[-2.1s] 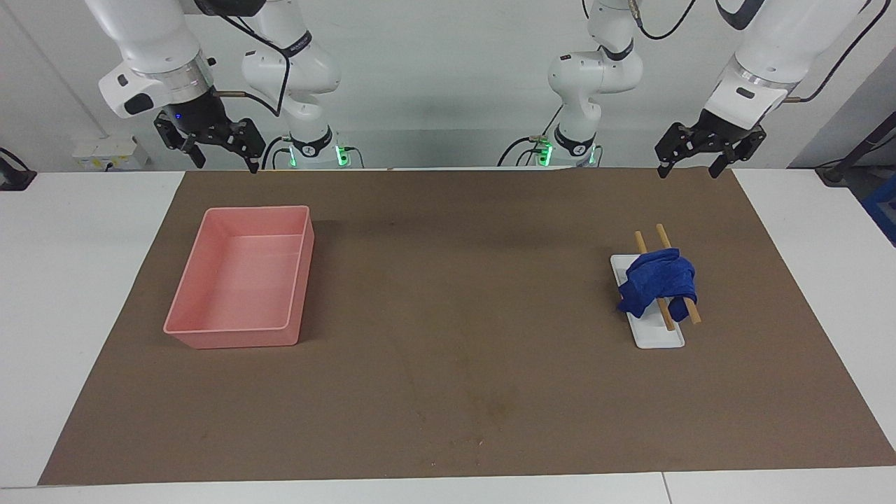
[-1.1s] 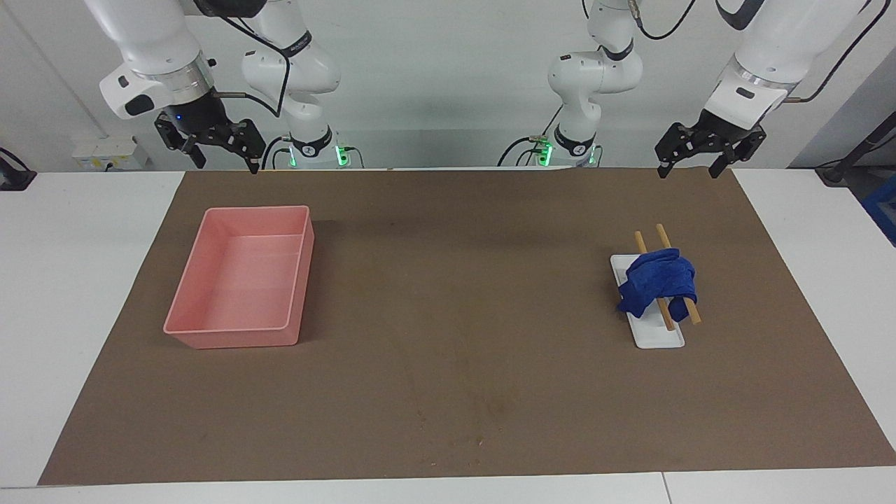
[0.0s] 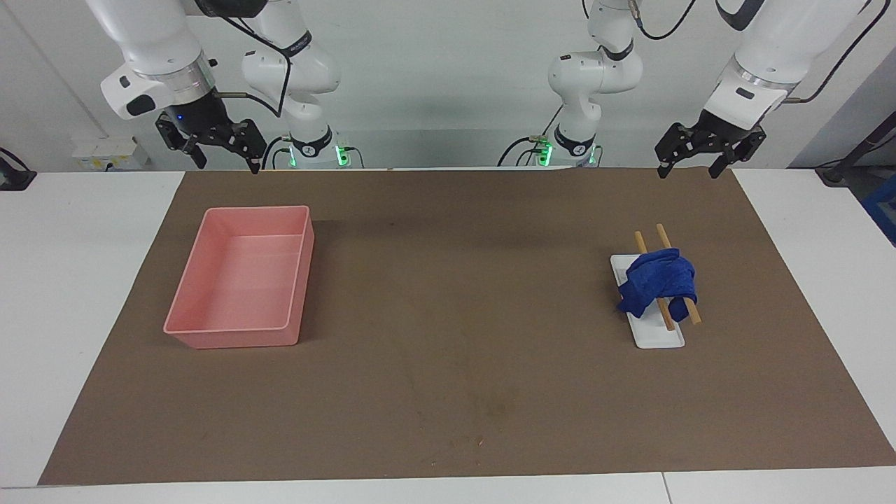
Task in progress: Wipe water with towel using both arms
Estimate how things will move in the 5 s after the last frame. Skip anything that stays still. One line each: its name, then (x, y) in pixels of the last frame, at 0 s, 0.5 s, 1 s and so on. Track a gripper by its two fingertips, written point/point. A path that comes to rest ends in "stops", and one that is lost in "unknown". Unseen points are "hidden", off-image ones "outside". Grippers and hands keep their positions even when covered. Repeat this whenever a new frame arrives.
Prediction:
blue towel: (658, 283) (658, 283) (658, 283) (658, 283) (658, 283) (658, 284) (658, 284) (658, 283) (654, 266) (626, 246) (552, 230)
robot's left gripper: (662, 173)/(710, 173) (662, 174)/(710, 174) (663, 189)/(710, 188) (660, 200)/(707, 199) (670, 245)/(715, 241) (660, 275)/(700, 271) (659, 277)/(693, 273) (676, 277)/(684, 276) (683, 260)/(689, 259) (639, 237)/(644, 234) (571, 216)/(571, 211)
robot's right gripper: (205, 165)/(255, 170) (204, 166)/(254, 171) (203, 166)/(253, 172) (202, 167)/(253, 172) (203, 168)/(254, 173) (204, 168)/(254, 173) (206, 168)/(256, 173) (207, 168)/(258, 173) (214, 168)/(264, 173) (260, 163)/(305, 169) (337, 148)/(372, 162)

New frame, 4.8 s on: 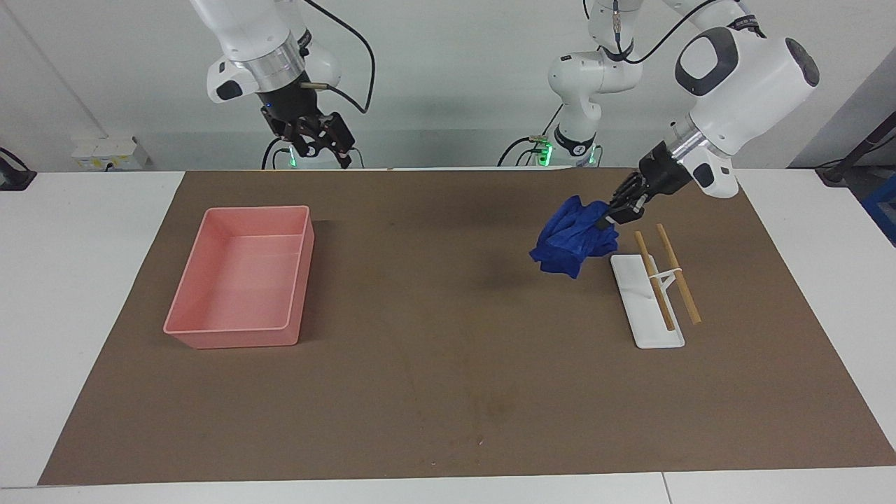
blue towel: (574, 237) (505, 217) (483, 205) (462, 192) (458, 189) (459, 189) (461, 189) (457, 191) (472, 216) (464, 235) (447, 254)
robot's left gripper: (597, 225)/(598, 221) (526, 203)/(525, 197) (504, 183)/(503, 176) (479, 161)/(478, 155) (473, 157)/(473, 151) (475, 158)/(474, 150) (510, 188)/(504, 156) (576, 212)/(573, 188) (618, 220)/(644, 209) (633, 201)/(679, 199) (650, 185)/(698, 185)
robot's right gripper: (306, 155)/(345, 165) (391, 141)/(413, 160) (434, 153)/(446, 174) (454, 163)/(465, 186) (465, 171)/(474, 190) (468, 180)/(473, 188) (470, 183)/(475, 189) (463, 183)/(470, 188) (475, 208)/(483, 211) (460, 225)/(470, 224) (442, 239)/(452, 237)

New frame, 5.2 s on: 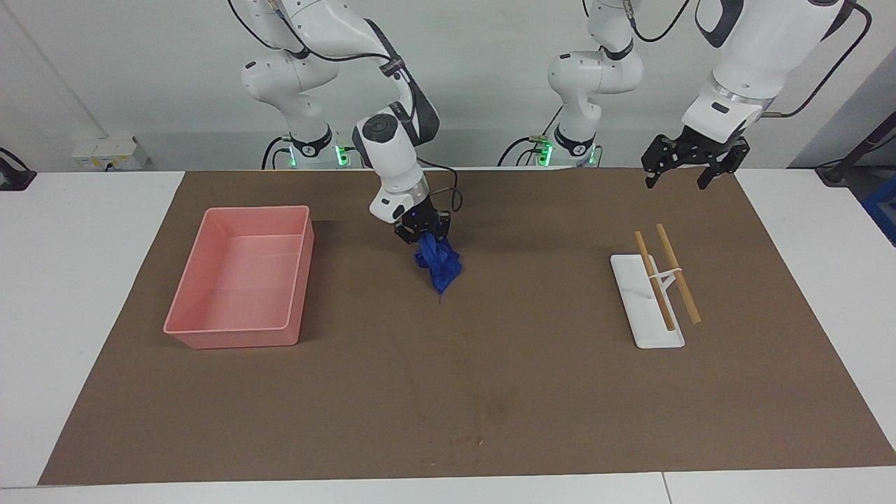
blue towel: (438, 262) (381, 293) (365, 309) (383, 317) (422, 313) (418, 298) (359, 266) (267, 263) (250, 258) (267, 254) (273, 255)
robot's right gripper: (428, 250)/(438, 248) (369, 282)/(380, 280) (352, 296)/(363, 295) (369, 305)/(380, 303) (418, 299)/(428, 298) (424, 289)/(435, 288) (360, 246)/(371, 245) (258, 250)/(268, 250) (250, 251)/(259, 253) (255, 242)/(270, 246) (234, 230)/(269, 233)

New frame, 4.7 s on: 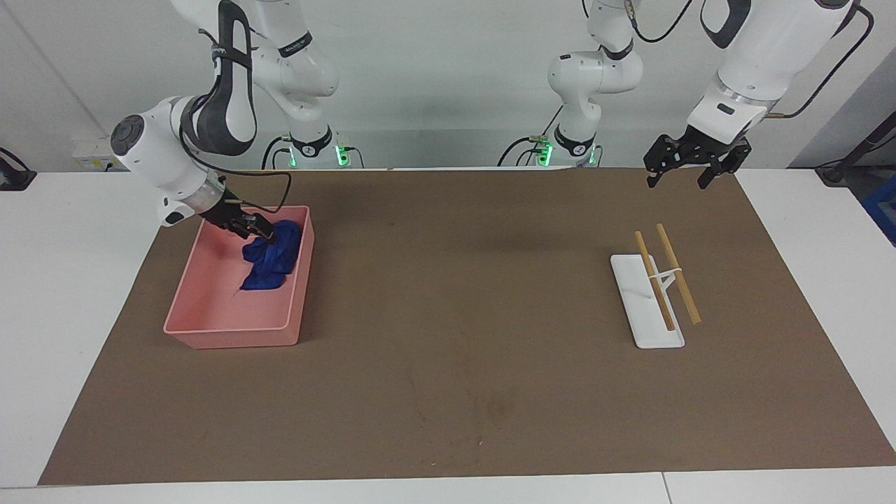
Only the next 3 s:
robot's right gripper: (248, 237)/(273, 242) (230, 219)/(269, 221) (239, 191)/(284, 194) (220, 186)/(269, 191) (199, 162)/(251, 169) stops

